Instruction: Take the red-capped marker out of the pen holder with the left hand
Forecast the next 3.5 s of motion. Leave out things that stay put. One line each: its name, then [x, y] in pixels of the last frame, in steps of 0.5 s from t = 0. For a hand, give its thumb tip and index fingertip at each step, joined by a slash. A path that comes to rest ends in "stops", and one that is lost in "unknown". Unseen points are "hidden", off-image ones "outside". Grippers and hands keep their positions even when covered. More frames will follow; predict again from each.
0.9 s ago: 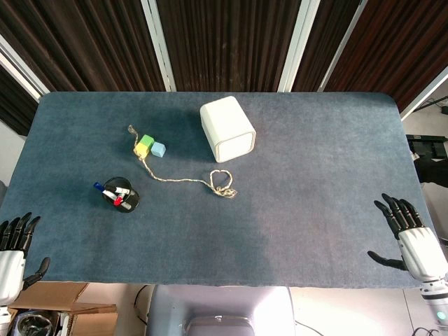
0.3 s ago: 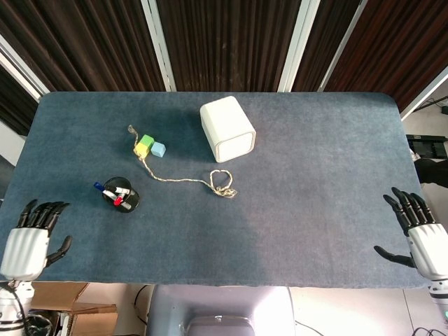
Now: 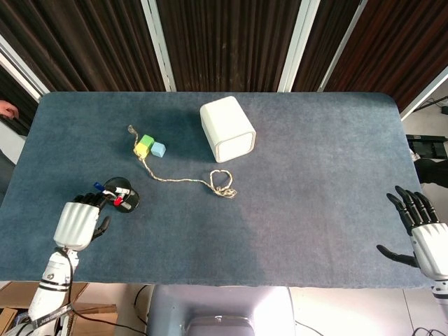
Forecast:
red-capped marker: [121, 197] [121, 197] [121, 197] [119, 197] [110, 195] [136, 199] [177, 195] [202, 204]
left robot hand: [109, 217]/[111, 197] [118, 207]/[120, 192] [120, 204]/[120, 192] [118, 203]/[119, 193] [105, 205]/[106, 195] [131, 210]/[131, 200] [179, 202]/[183, 189] [186, 208]/[194, 181]
human hand: [12, 118]/[18, 116] [19, 121]/[25, 121] [19, 121]/[25, 120] [15, 124]/[21, 126] [14, 127]/[20, 129] stops

